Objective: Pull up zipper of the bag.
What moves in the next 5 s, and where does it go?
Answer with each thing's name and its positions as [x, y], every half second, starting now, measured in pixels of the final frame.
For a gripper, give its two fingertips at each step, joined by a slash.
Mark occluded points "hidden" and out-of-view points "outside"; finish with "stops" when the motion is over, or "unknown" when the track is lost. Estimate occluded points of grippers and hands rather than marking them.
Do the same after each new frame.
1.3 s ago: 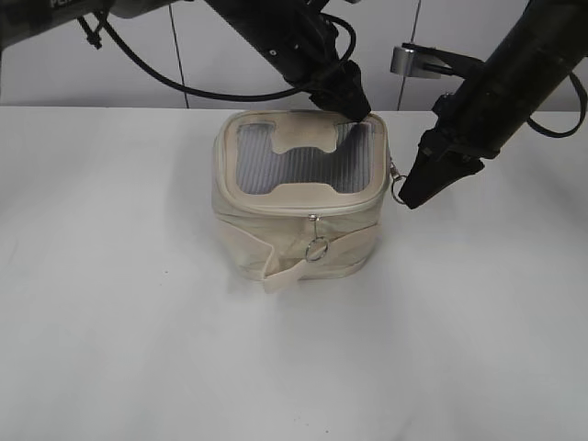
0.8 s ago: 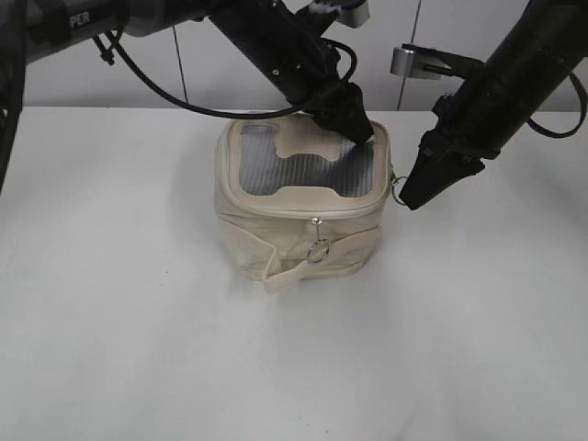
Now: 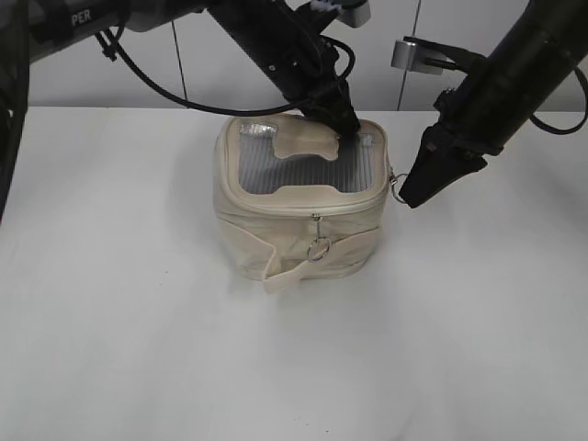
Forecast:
metal zipper pull with ring: [398, 186] [360, 219] hidden hidden hidden [304, 234] stops
metal zipper pull with ring: [318, 240] [317, 239] [309, 238] [297, 236] [290, 235] stops
robot's left gripper: [351, 131]/[354, 134] [347, 130]/[350, 132] [346, 131]/[349, 133] [346, 131]/[348, 133] [344, 127]/[349, 131] [288, 85]/[302, 96] [228, 32]/[249, 40] [141, 27]/[167, 36] outside outside outside
robot's right gripper: [407, 201]/[408, 201] [382, 237]/[382, 237] [302, 254]/[303, 253] [284, 251]/[285, 250] [303, 252]/[338, 229] [398, 205]/[445, 182] [516, 188]/[571, 176] outside outside outside outside

